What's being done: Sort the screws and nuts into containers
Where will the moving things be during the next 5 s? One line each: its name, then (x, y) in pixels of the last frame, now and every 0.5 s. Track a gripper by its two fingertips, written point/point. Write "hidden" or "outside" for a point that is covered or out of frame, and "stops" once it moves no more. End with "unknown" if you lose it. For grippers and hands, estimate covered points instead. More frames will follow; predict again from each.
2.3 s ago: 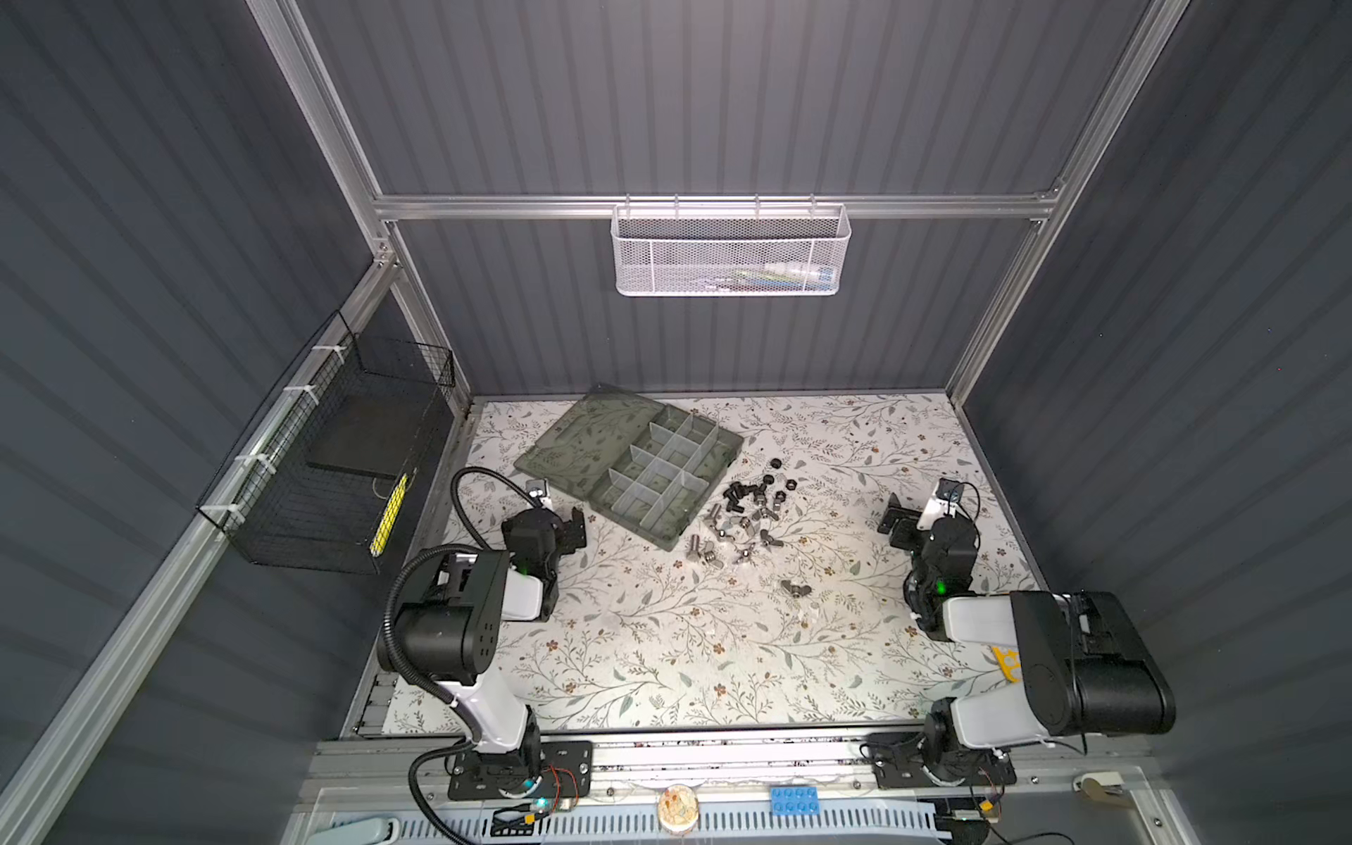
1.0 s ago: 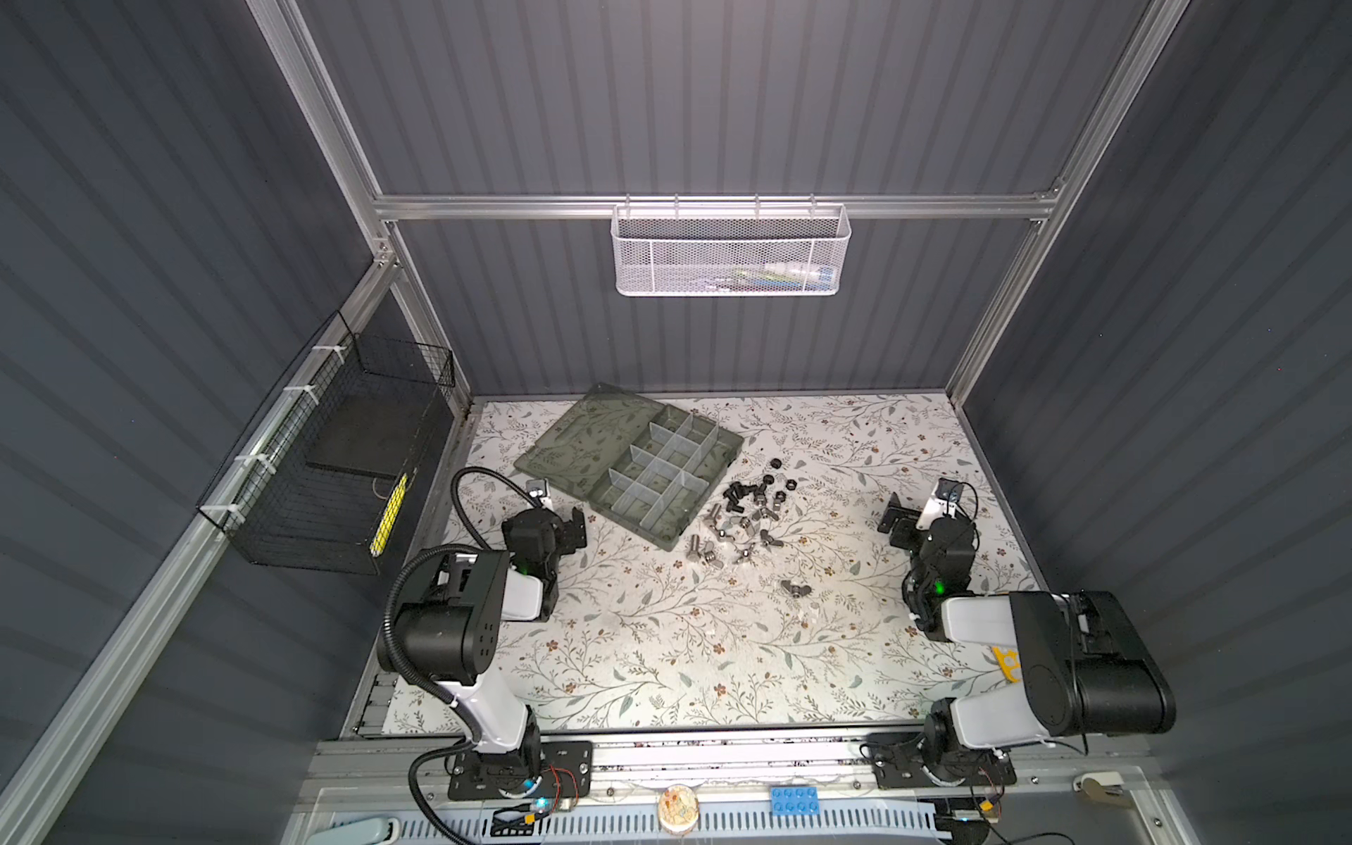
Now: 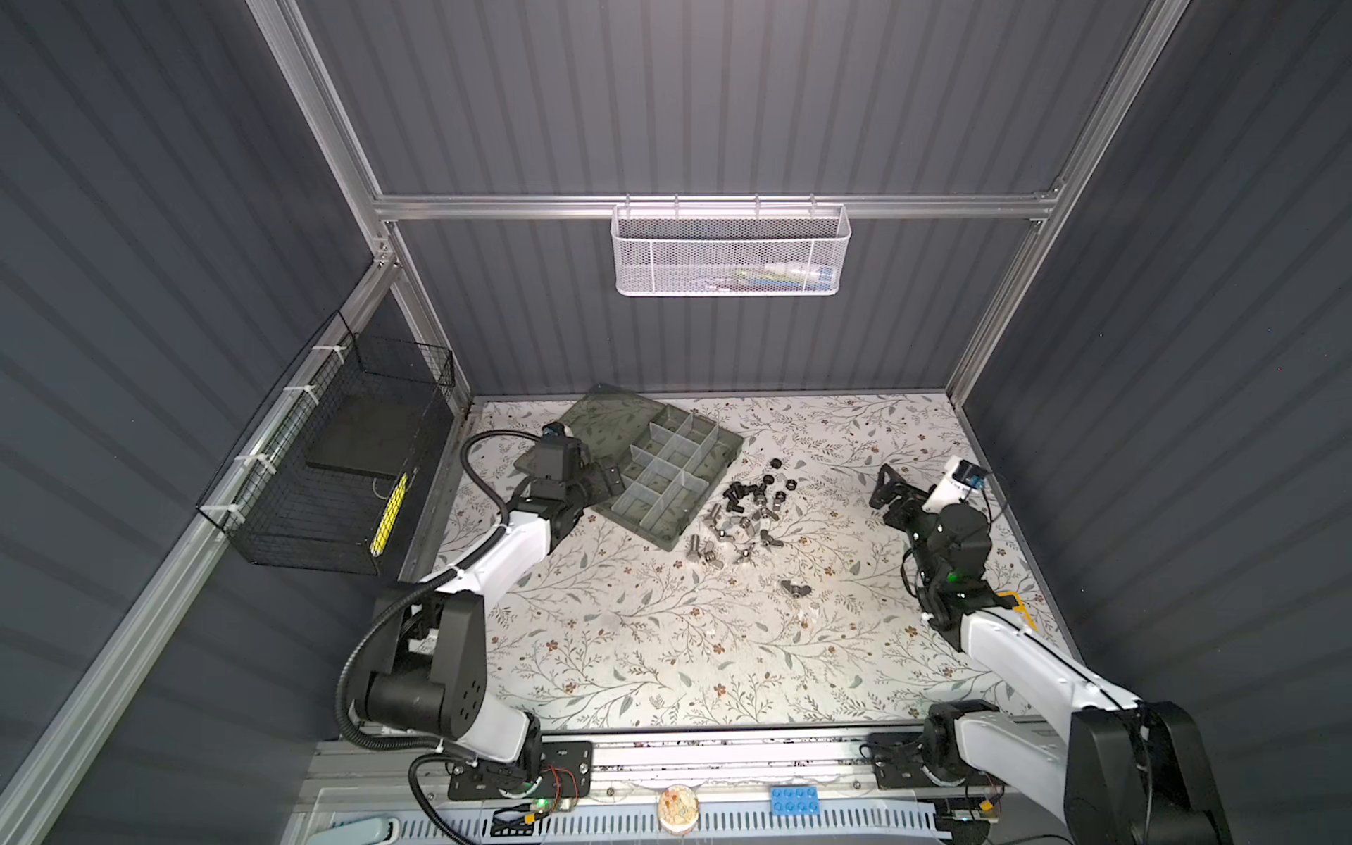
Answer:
silver hex nut: (769, 505) (769, 505) (769, 505) (769, 505) (769, 505) (769, 505) (769, 505) (769, 505) (769, 505) (763, 485) (755, 460)
robot's left gripper: (571, 485)/(617, 469) (598, 506)/(642, 488) (571, 516)/(599, 497) (586, 509)/(599, 499) (581, 525)/(593, 517) (575, 544)/(602, 525) (573, 532)/(618, 512) (635, 491)/(689, 494) (636, 475)/(690, 485) stops
robot's right gripper: (883, 467)/(929, 486) (809, 476)/(860, 479) (791, 487)/(842, 485) (799, 480)/(852, 479) (799, 486)/(852, 483) (786, 490)/(837, 488) (789, 483)/(834, 486) (777, 491)/(805, 493) (770, 500)/(788, 503) (775, 502)/(783, 503) (768, 481)/(773, 482)

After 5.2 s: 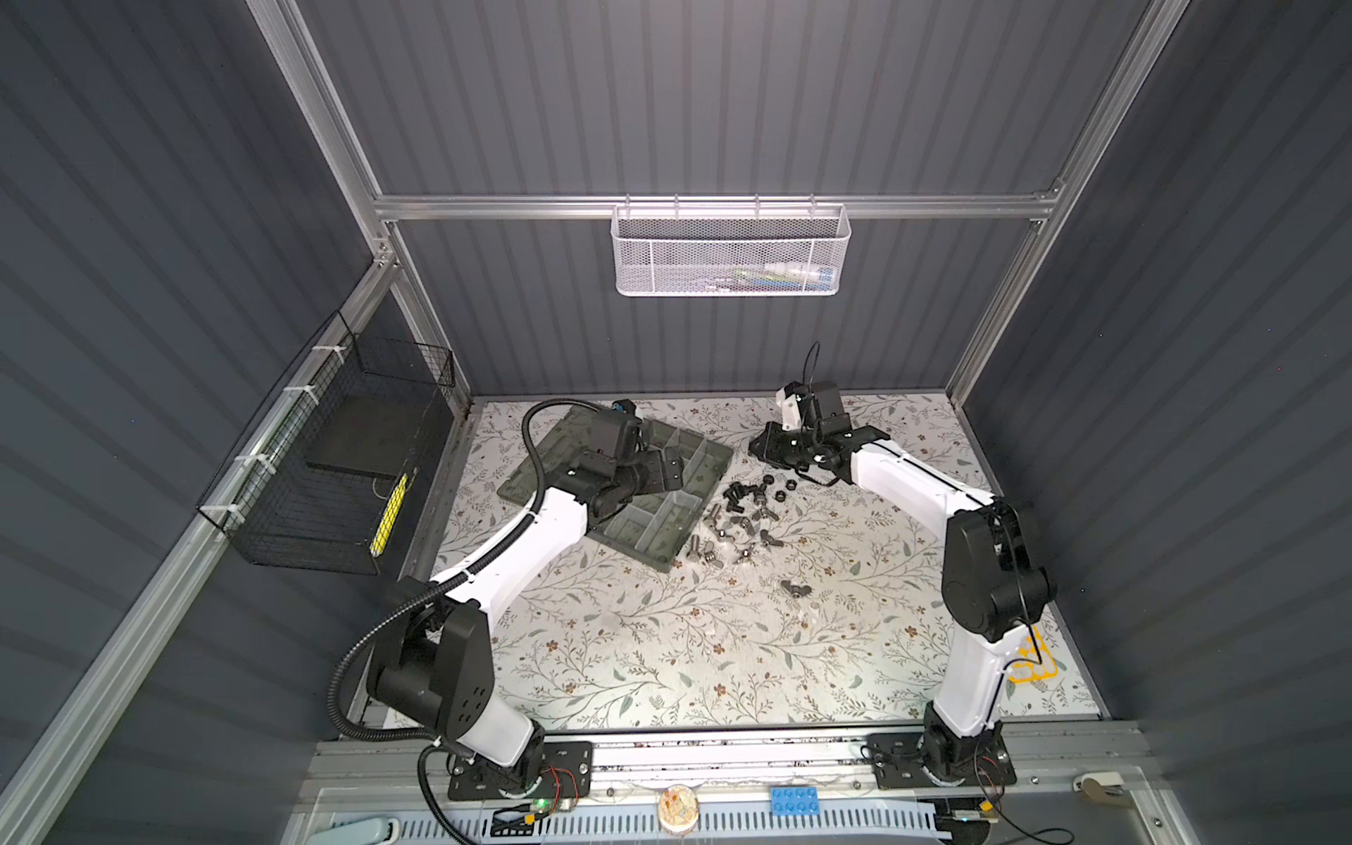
silver hex nut: (752, 450) (697, 423) (687, 435) stops
robot's left gripper: (634, 471)/(684, 465) (632, 477)/(672, 458) (633, 485)/(672, 464) (632, 487)/(672, 468) (632, 491)/(671, 471) (627, 492)/(669, 475) (661, 493)/(708, 486) (705, 495)/(753, 496) (729, 501)/(776, 505) (736, 501)/(778, 508) (753, 494)/(778, 499)
robot's right gripper: (750, 447)/(755, 449) (695, 421)/(699, 423) (684, 434)/(688, 436) (684, 435)/(688, 437) (682, 433)/(691, 438) (686, 432)/(707, 443) (738, 447)/(773, 463) (799, 492)/(836, 509) (828, 488)/(866, 508) (825, 499)/(863, 519) (837, 500)/(871, 524)

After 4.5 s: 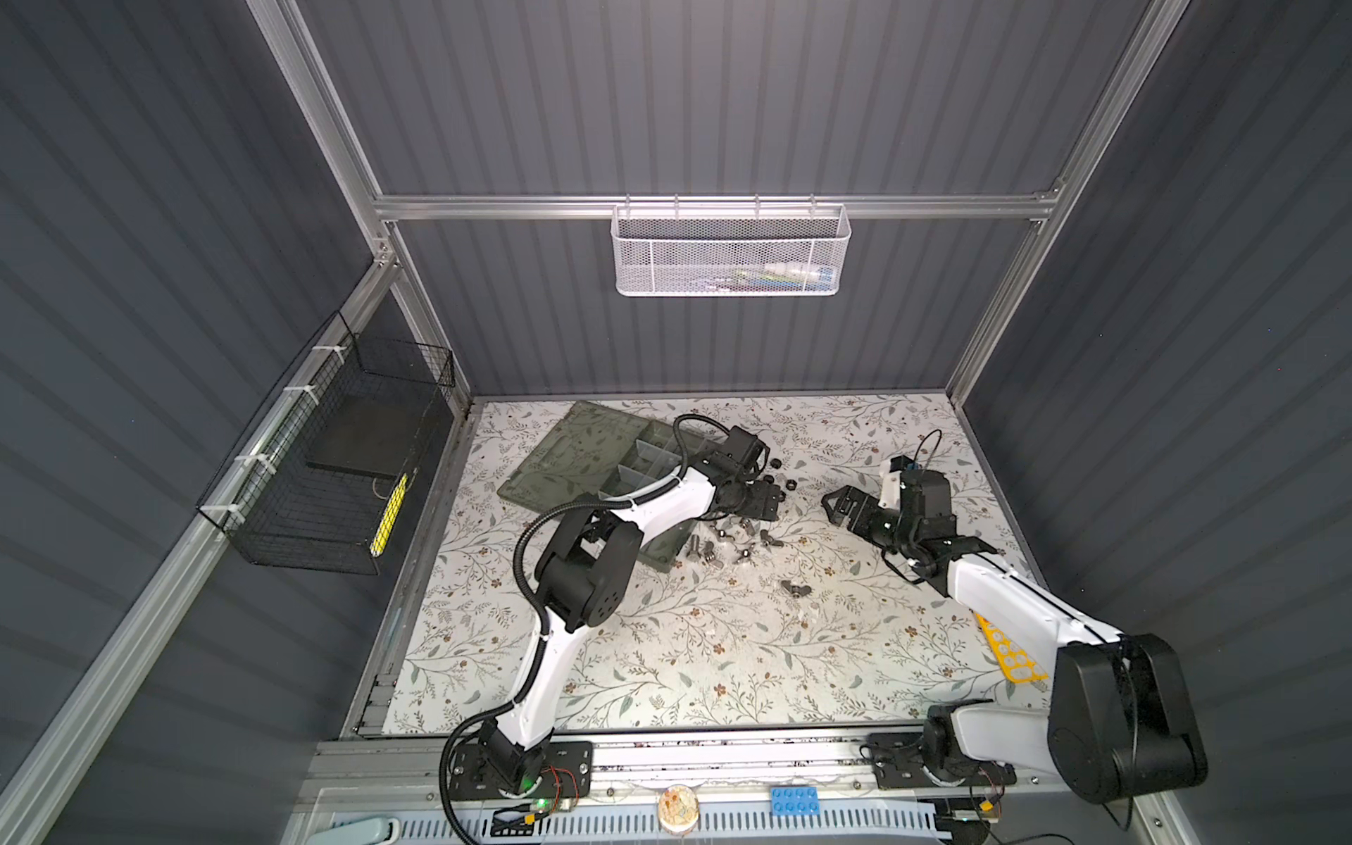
robot's left gripper: (736, 501)/(778, 508) (753, 494)/(778, 499) (753, 497)/(773, 501) (757, 494)/(769, 497) (756, 496)/(768, 499) (759, 490)/(770, 492) (755, 485)/(766, 487) (719, 441)/(730, 441) (688, 422)/(699, 421) (684, 440)/(694, 439) (678, 443)/(698, 441)
robot's right gripper: (825, 499)/(863, 519) (837, 500)/(871, 524) (834, 497)/(866, 520) (833, 496)/(864, 520) (833, 496)/(864, 520) (832, 495)/(862, 520) (827, 495)/(855, 518) (796, 498)/(828, 511) (772, 476)/(805, 488) (770, 483)/(802, 495) (769, 486)/(802, 499)

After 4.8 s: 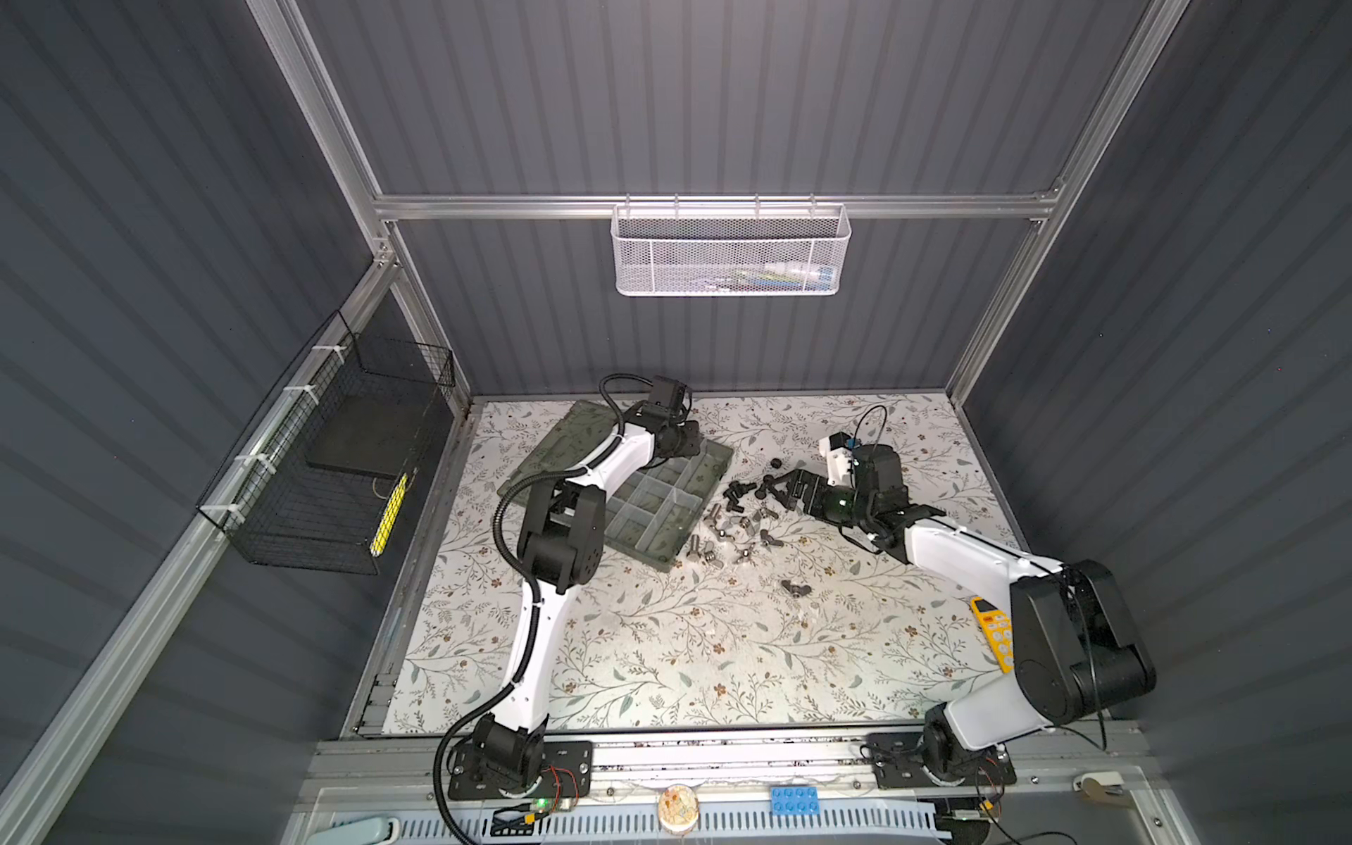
metal wing nut: (771, 541) (771, 541) (771, 541) (771, 541) hidden (771, 541) hidden hidden (765, 545) (760, 524) (727, 477)
robot's left gripper: (679, 443)/(696, 442) (674, 434)/(703, 432) (666, 424)/(713, 422) (656, 480)/(702, 474) (659, 514)/(701, 505) (663, 513)/(704, 503) (664, 515)/(705, 505) (665, 517)/(706, 507) (666, 519)/(707, 509) (666, 515)/(708, 505) (655, 502)/(694, 488)
robot's right gripper: (769, 486)/(802, 499) (771, 487)/(804, 500) (780, 488)/(818, 500) (775, 515)/(815, 520) (765, 527)/(793, 527) (762, 528)/(784, 527) (758, 538)/(775, 537) (759, 543)/(775, 541) (763, 543)/(772, 542) (765, 532)/(774, 532) (723, 472)/(729, 474)

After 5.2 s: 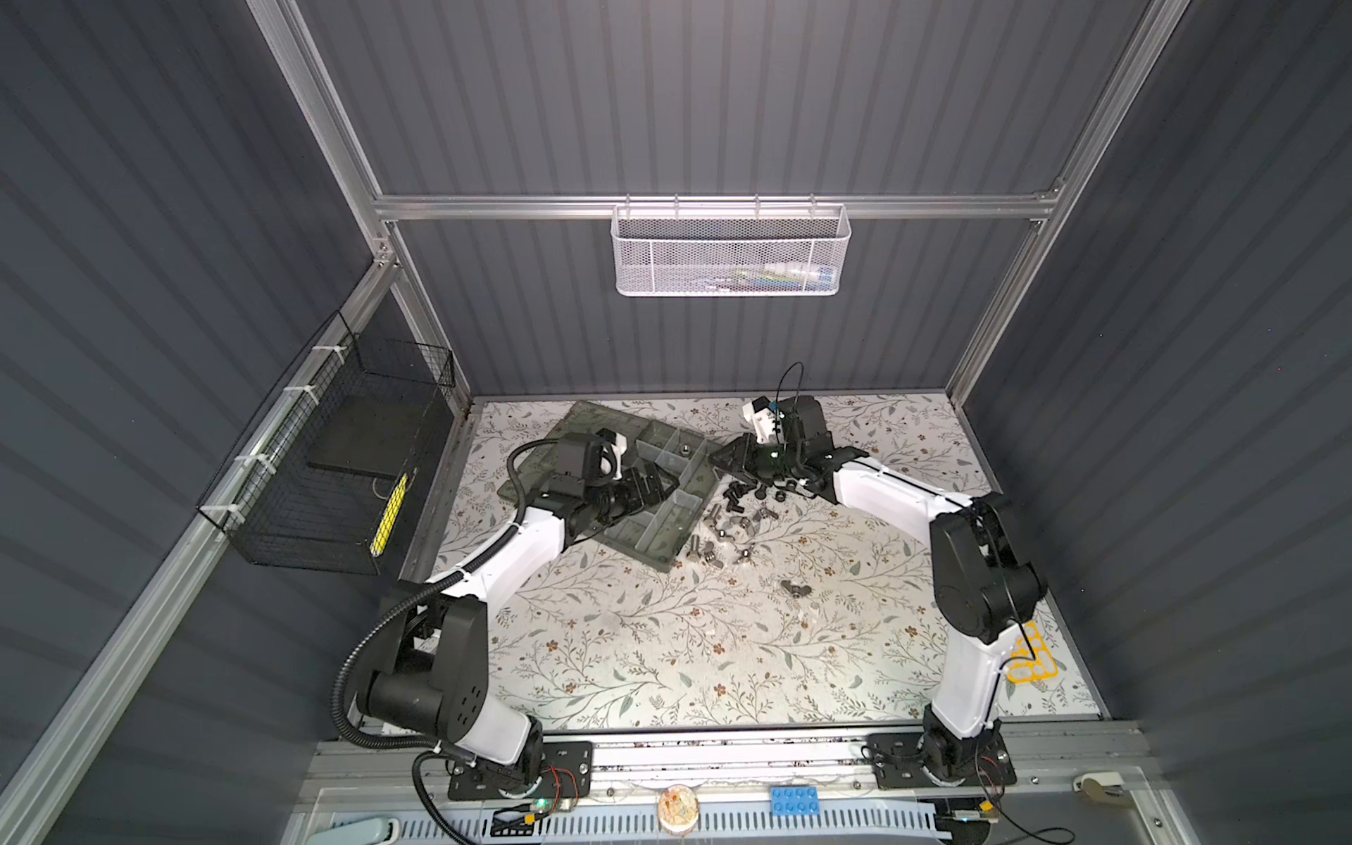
metal wing nut: (712, 458) (682, 437) (665, 454) (668, 458) (666, 464) hidden hidden (665, 465) stops
robot's left gripper: (642, 501)/(679, 483) (633, 509)/(664, 485) (632, 510)/(662, 486) (630, 511)/(659, 486) (631, 513)/(661, 487) (677, 500)/(716, 481) (724, 528)/(767, 518) (730, 544)/(759, 540) (730, 558)/(749, 558) stops
robot's right gripper: (709, 459)/(714, 463) (681, 437)/(685, 442) (662, 454)/(667, 458) (663, 456)/(670, 462) (663, 447)/(674, 457) (744, 435)/(766, 462) (787, 486)/(813, 514) (804, 518)/(834, 548) (815, 532)/(849, 561) stops

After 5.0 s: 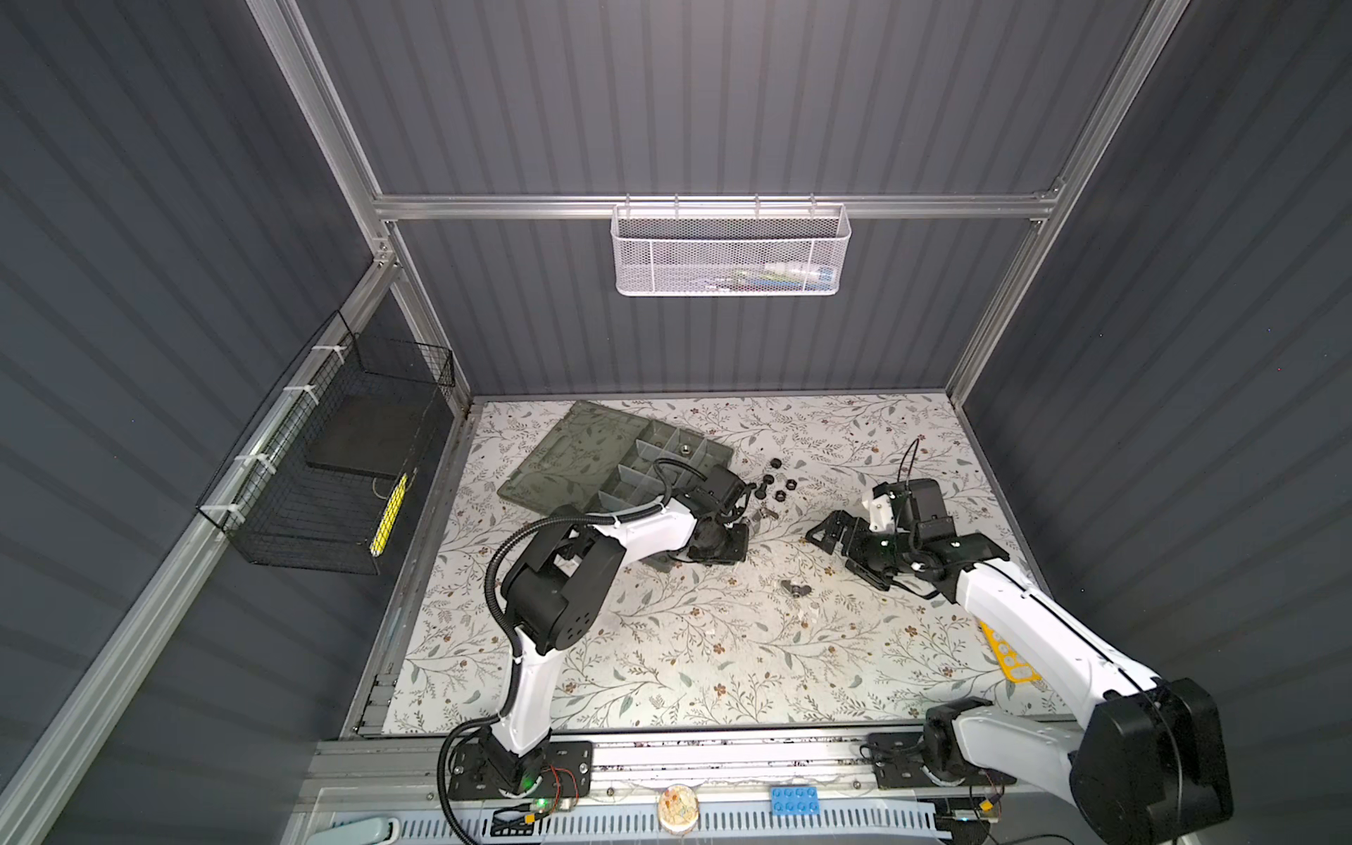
metal wing nut: hidden (750, 539) (739, 507) (704, 485) (676, 468) (678, 474) (673, 477) hidden hidden hidden hidden
robot's left gripper: (737, 558)/(739, 559) (743, 547)/(745, 547) (737, 505)/(739, 505) (691, 460)/(693, 459) (677, 470)/(678, 468) (672, 477)/(680, 472) (664, 476)/(682, 465) (671, 466)/(710, 449) (705, 521)/(746, 509) (719, 543)/(758, 532) (722, 545)/(762, 534)
robot's right gripper: (808, 536)/(846, 564) (803, 515)/(839, 538) (779, 484)/(816, 502) (752, 470)/(789, 485) (747, 480)/(785, 494) (746, 482)/(784, 496) (748, 483)/(787, 497) (766, 496)/(810, 509) (786, 565)/(833, 576) (795, 601)/(835, 605) (796, 591)/(832, 592)

